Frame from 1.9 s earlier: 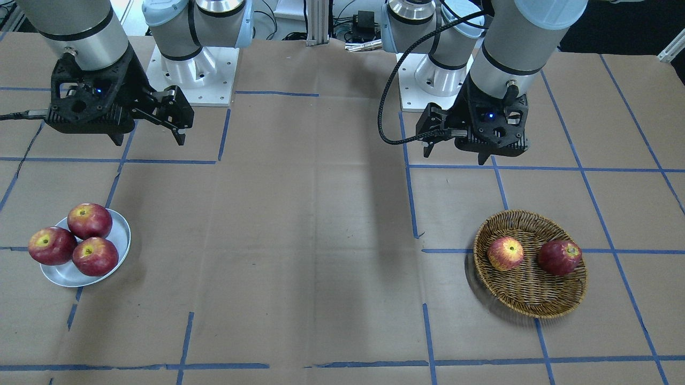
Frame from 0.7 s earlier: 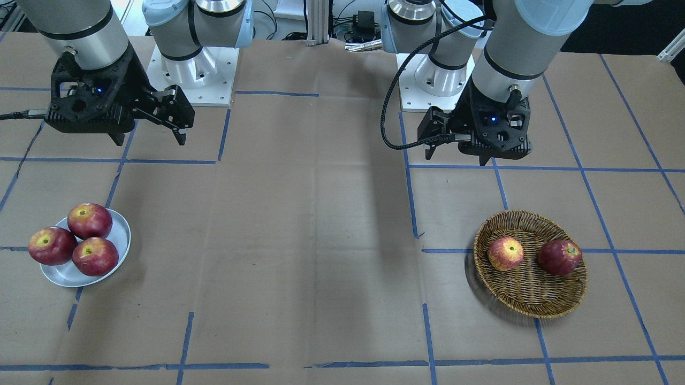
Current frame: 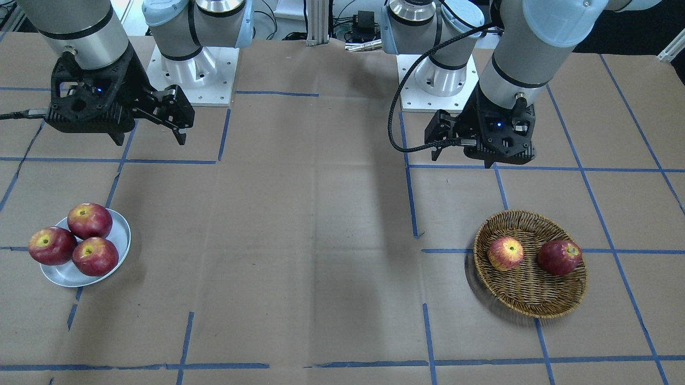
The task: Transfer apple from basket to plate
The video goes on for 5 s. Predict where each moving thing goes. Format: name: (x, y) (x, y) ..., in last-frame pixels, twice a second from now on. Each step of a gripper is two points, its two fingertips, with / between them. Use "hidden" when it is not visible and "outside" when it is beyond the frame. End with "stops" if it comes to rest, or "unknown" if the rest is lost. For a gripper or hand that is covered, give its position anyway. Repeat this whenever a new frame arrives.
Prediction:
red-yellow apple: (505, 253) (505, 253) (505, 253) (505, 253) (506, 255) (507, 256) (509, 257) (452, 253) (391, 249) (331, 245) (320, 245)
robot's left gripper: (496, 171)/(450, 164) (537, 216)/(494, 209) (541, 239)/(499, 232) (533, 249)/(495, 243) (525, 255)/(489, 250) (524, 259)/(489, 256) (519, 261)/(490, 258) (513, 258)/(489, 257) (429, 241)/(404, 243) (342, 240)/(319, 245) (315, 246)/(292, 250)

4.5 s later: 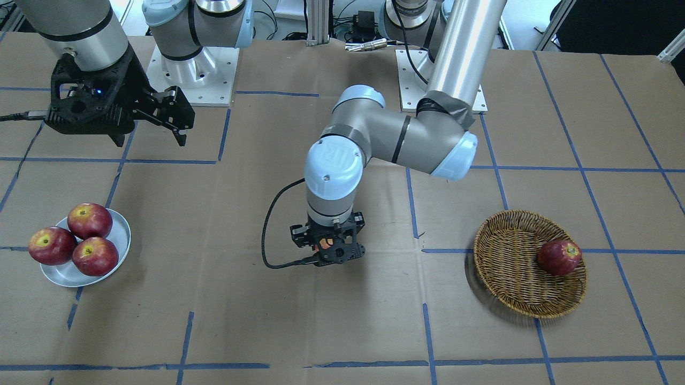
red-yellow apple: (326, 245) (319, 245) (312, 246) (306, 246) stops
robot's left gripper: (338, 241)/(315, 246) (315, 246)/(292, 250) (317, 245)/(294, 248) (320, 245)/(295, 249) (324, 245)/(292, 250) (354, 240)/(312, 246) (435, 224)/(387, 224) (490, 181)/(441, 180) (491, 176)/(443, 174) (489, 175)/(440, 173) (488, 171)/(439, 169)
robot's right gripper: (182, 142)/(125, 143) (182, 142)/(126, 142) (182, 141)/(126, 142) (182, 142)/(126, 142) (179, 143)/(122, 143) (182, 143)/(125, 143) (189, 162)/(132, 162) (252, 209)/(199, 207) (312, 236)/(266, 234) (329, 241)/(288, 240) (324, 248)/(286, 247)

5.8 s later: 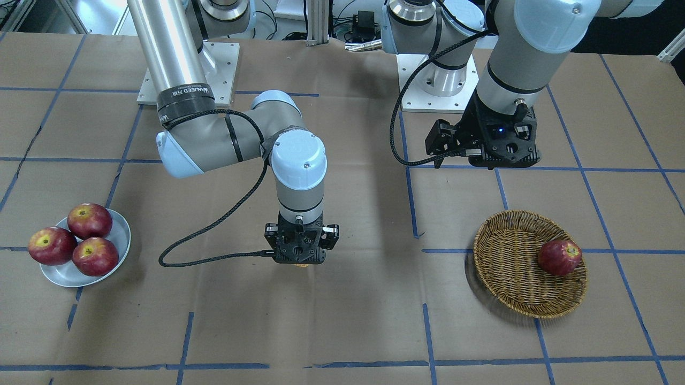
red-yellow apple: (304, 249) (235, 256) (112, 258) (35, 242) (37, 228) (47, 234) (57, 239) (61, 236) (65, 232) stops
robot's right gripper: (316, 253)/(290, 252) (252, 258)/(223, 258) (120, 264)/(88, 269) (49, 241)/(18, 249) (65, 225)/(36, 231) (80, 233)/(52, 238) (78, 241)/(49, 247) (82, 238)/(48, 244) (83, 232)/(39, 241) (61, 229)/(6, 240) (93, 206)/(34, 215)

